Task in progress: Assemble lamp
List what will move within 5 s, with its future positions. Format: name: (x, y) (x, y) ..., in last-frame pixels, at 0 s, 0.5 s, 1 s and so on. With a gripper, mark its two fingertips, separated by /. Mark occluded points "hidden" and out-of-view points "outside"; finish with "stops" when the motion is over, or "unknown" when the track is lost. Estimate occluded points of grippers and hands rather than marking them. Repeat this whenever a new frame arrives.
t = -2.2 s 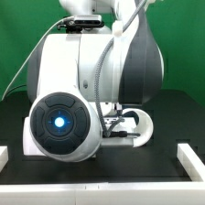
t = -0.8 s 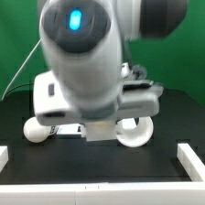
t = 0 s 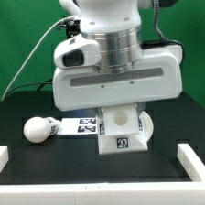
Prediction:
white lamp base: (122, 130) (141, 143) (154, 153) (170, 165) (167, 168) stops
gripper: (108, 125)/(128, 123) (129, 139)/(150, 137) (151, 156)/(171, 154) (160, 163)/(180, 161) (150, 165)/(189, 160) (149, 165)/(190, 160) (130, 138)/(173, 134) (109, 120)/(152, 116) (98, 124)/(140, 121) (52, 115)/(91, 113) (55, 115)/(91, 109)

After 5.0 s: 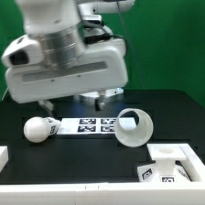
white lamp bulb: (41, 129) (41, 129) (41, 129) (41, 129) (41, 129) (41, 129) (40, 129) (42, 126) (53, 105) (68, 89) (80, 84)
gripper: (55, 115)/(91, 109) (32, 115)/(66, 110) (12, 118)/(41, 117) (10, 120)/(39, 119) (19, 121)/(46, 122) (22, 122)/(47, 125) (23, 128)/(48, 131) (25, 128)/(46, 131) (40, 103)/(65, 102) (43, 94)/(71, 93) (69, 68)/(105, 67)

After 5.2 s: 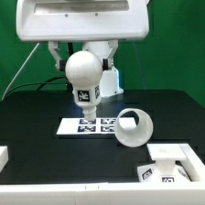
white lamp base: (166, 168) (166, 168) (166, 168) (166, 168) (166, 168) (166, 168) (166, 168) (163, 168) (159, 168) stops
white lamp bulb: (86, 82) (119, 88) (153, 94) (167, 99) (168, 104) (169, 108) (170, 112) (167, 118) (163, 123) stops
gripper: (66, 70)/(102, 70) (81, 69)/(120, 70) (121, 78)/(160, 76) (147, 85)/(185, 82) (151, 90)/(187, 89) (152, 92)/(186, 92) (154, 95)/(187, 96) (152, 104)/(185, 105) (147, 110)/(180, 111) (142, 105)/(184, 106) (142, 97)/(187, 96)

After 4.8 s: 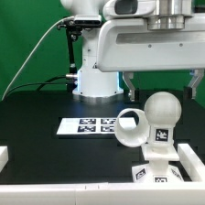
white lamp base: (159, 168) (159, 168) (159, 168) (158, 166) (159, 164) (159, 165) (159, 165) (159, 165) (159, 164) (161, 162) (162, 161)
white lamp bulb: (162, 123) (162, 123) (162, 123) (159, 121) (161, 120) (162, 120) (162, 120) (162, 120) (161, 120) (164, 118) (165, 117)
gripper: (140, 100)/(184, 98) (141, 98)/(186, 97) (140, 114)/(185, 113) (148, 114)/(175, 113) (162, 114)/(162, 114) (166, 85)/(174, 85) (145, 92)/(185, 91) (143, 107)/(186, 107) (143, 114)/(180, 115) (153, 115)/(172, 116) (165, 122)/(165, 122)

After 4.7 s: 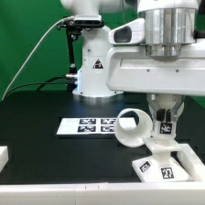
white lamp base: (162, 161) (162, 161) (162, 161) (162, 161) (162, 161) (162, 161) (165, 163) (168, 165) (169, 167) stops
white lamp bulb: (165, 117) (165, 117) (165, 117) (165, 117) (165, 117) (165, 117) (168, 119) (172, 122) (172, 122) stops
gripper: (162, 119)/(168, 119) (164, 121)/(164, 121) (165, 91)/(184, 91) (146, 95)/(189, 95) (146, 109)/(188, 110) (149, 112)/(183, 113) (149, 113)/(183, 114) (156, 114)/(185, 119) (164, 116)/(178, 122) (156, 113)/(187, 117) (150, 114)/(192, 115)

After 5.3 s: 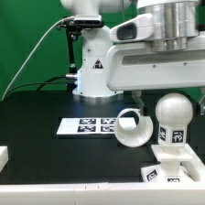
gripper: (152, 115)/(196, 113) (158, 117)/(198, 113) (160, 116)/(196, 116) (164, 116)/(191, 120) (169, 115)/(181, 121) (178, 117)/(180, 122) (157, 113)/(187, 117) (151, 110)/(195, 111) (151, 114)/(195, 111) (157, 122)/(189, 120) (155, 120)/(191, 122)

